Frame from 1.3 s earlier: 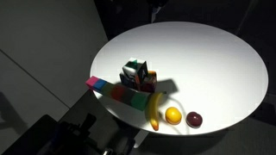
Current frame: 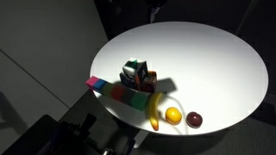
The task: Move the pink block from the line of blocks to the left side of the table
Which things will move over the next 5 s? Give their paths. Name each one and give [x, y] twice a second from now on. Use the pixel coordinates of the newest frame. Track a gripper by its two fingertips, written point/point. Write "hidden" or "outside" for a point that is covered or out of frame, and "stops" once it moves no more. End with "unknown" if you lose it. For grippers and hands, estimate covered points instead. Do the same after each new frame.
gripper: [149, 23]/[119, 14] [143, 23]/[116, 17] [132, 28]/[108, 24] [117, 37]/[95, 36] [112, 45]/[91, 47] [111, 46]/[90, 50] [111, 46]/[90, 50] [107, 49]/[86, 53] [100, 53]/[81, 59] [96, 58]/[79, 65] [96, 62]/[79, 69]

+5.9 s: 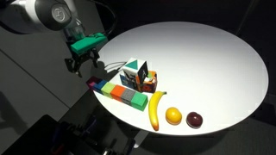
pink block: [93, 83] [93, 83] [93, 83] [93, 83] [93, 83] [93, 83] [93, 83] [94, 83] [94, 81] [94, 77] [97, 73]
gripper: [96, 68]/[81, 77] [98, 70]/[85, 80] [99, 71]/[87, 81] [99, 73]/[87, 83] [99, 74]/[87, 85] [99, 75]/[87, 85] [99, 77]/[87, 87] [98, 81]/[89, 88] [98, 80]/[90, 85] [99, 76]/[90, 81] [102, 73]/[93, 76]

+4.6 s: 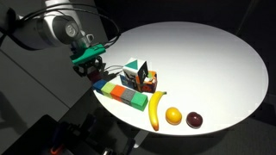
pink block: [94, 77] [98, 73] [104, 68] [110, 65] [113, 64] [113, 64] stops
gripper: [99, 76]/[91, 80] [103, 72]/[94, 75] [109, 65]/[101, 68] [115, 61]/[107, 62] [117, 62]/[110, 62] [116, 62]/[109, 62] [116, 60]/[105, 59] [115, 58]/[102, 57] [113, 54]/[100, 53] [113, 50]/[99, 50] [110, 49]/[95, 49]

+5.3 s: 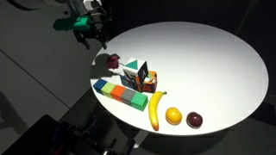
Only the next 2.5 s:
gripper: [105, 49]/[90, 49] [97, 48]/[81, 48] [92, 41]/[75, 41] [90, 31]/[73, 33] [87, 31]/[71, 32] [87, 31]/[71, 33]

